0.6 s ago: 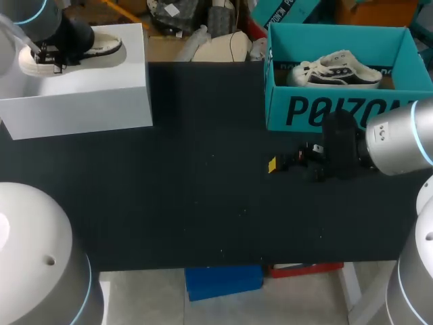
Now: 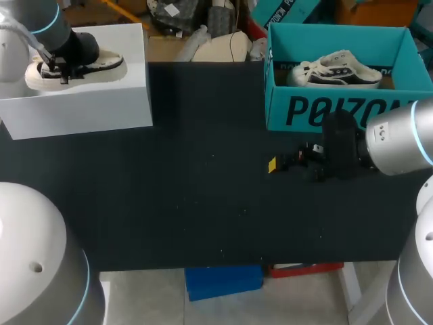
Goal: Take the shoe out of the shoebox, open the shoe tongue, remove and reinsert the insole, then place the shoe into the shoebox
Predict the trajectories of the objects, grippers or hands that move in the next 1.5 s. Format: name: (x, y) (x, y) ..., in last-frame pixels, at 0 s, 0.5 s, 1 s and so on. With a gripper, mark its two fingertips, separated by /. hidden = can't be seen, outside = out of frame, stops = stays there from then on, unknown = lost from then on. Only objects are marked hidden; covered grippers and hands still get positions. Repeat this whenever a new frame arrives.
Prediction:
white and black sneaker: (75, 70) (79, 81) (79, 86) (80, 91)
robot's left gripper: (81, 74)/(81, 75) (85, 87)/(85, 88) (86, 92)/(86, 93) (86, 87)/(86, 94)

